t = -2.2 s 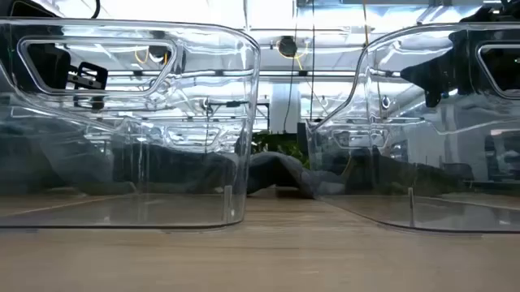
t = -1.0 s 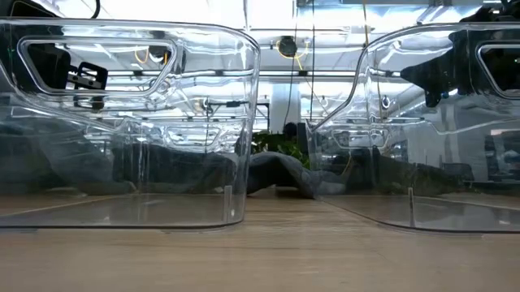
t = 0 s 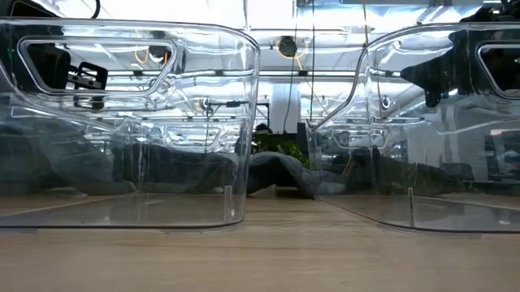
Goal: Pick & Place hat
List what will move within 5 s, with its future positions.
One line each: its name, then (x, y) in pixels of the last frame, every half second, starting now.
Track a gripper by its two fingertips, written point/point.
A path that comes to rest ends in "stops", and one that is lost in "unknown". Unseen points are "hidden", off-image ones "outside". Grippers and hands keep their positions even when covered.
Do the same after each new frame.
right gripper: (401, 74)/(403, 75) (400, 68)/(403, 70) (398, 44)/(401, 46) (398, 45)/(400, 47) (394, 63)/(397, 66) (391, 88)/(396, 90) (398, 125)/(405, 124) (407, 163)/(420, 158) (411, 175)/(429, 170) (412, 180)/(425, 176) (413, 176)/(419, 175)

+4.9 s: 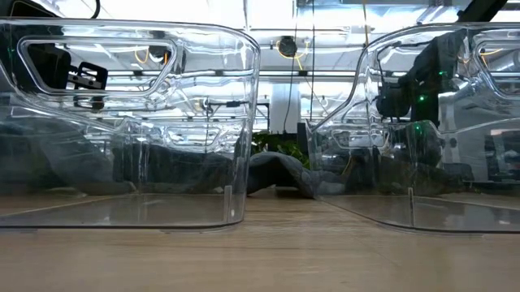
dark gray baseball cap: (388, 172) (383, 161) (368, 141) (363, 136) (345, 109) (330, 85) (327, 81) (328, 79) (336, 65) (368, 37) (399, 31)
right gripper: (415, 179)/(421, 178) (405, 163)/(410, 162) (381, 128)/(386, 130) (378, 121)/(383, 122) (372, 98)/(377, 100) (367, 78)/(372, 80) (366, 73)/(370, 76) (366, 71)/(371, 74) (371, 64)/(376, 66) (387, 49)/(393, 51) (404, 46)/(410, 48)

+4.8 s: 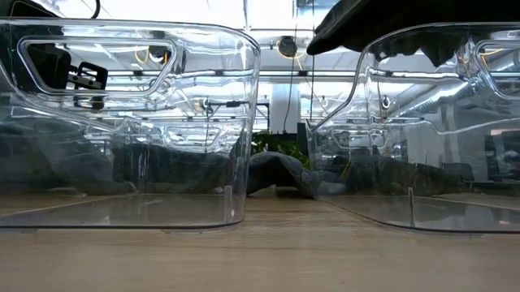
dark gray baseball cap: (398, 23) (401, 43) (404, 63) (406, 83) (413, 87) (418, 148) (418, 148) (418, 148) (418, 152) (416, 160) (413, 161)
right gripper: (403, 40)/(409, 42) (405, 56)/(412, 58) (407, 72)/(414, 74) (409, 88)/(416, 89) (413, 92)/(420, 94) (386, 114)/(443, 115) (398, 96)/(450, 94) (411, 78)/(456, 72) (416, 89)/(451, 96) (413, 107)/(442, 126) (409, 103)/(430, 117)

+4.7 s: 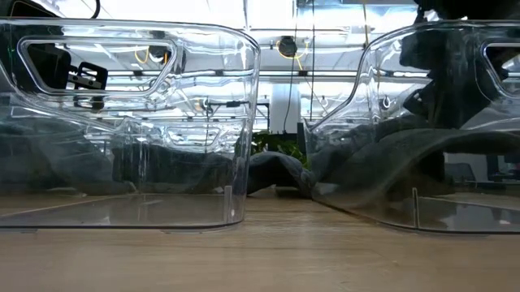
dark gray baseball cap: (414, 162) (412, 160) (409, 157) (408, 164) (406, 174) stops
right gripper: (411, 111)/(440, 131) (407, 98)/(424, 108) (403, 84)/(407, 84) (409, 112)/(415, 112) (414, 154)/(422, 154) (400, 131)/(406, 131) (409, 152)/(417, 152) (406, 117)/(411, 117) (431, 122)/(436, 121) (440, 147)/(446, 148) (399, 136)/(405, 138)

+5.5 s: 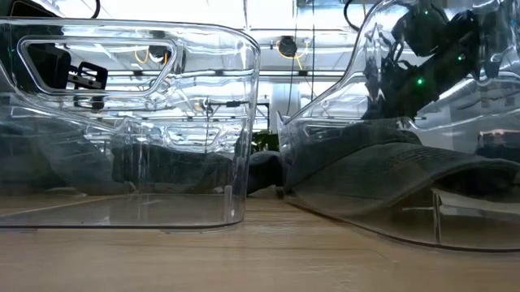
right gripper: (362, 132)/(368, 135) (368, 138)/(375, 140) (374, 144)/(383, 146) (380, 150)/(390, 152) (383, 149)/(395, 151) (381, 144)/(397, 146) (377, 141)/(397, 144) (378, 145)/(401, 148) (384, 150)/(409, 153) (392, 154)/(417, 157) (387, 152)/(410, 156)

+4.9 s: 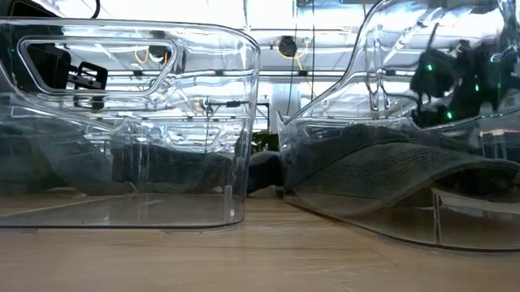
black baseball cap: hidden hidden hidden hidden hidden hidden hidden hidden (341, 136) (342, 102) (345, 77)
right gripper: (386, 154)/(410, 157) (390, 146)/(410, 150) (369, 122)/(387, 121) (359, 117)/(376, 115) (367, 142)/(383, 144) (375, 157)/(392, 160) (361, 156)/(374, 158) (351, 144)/(357, 146) (345, 114)/(350, 117) (348, 76)/(353, 79) (354, 49)/(360, 51)

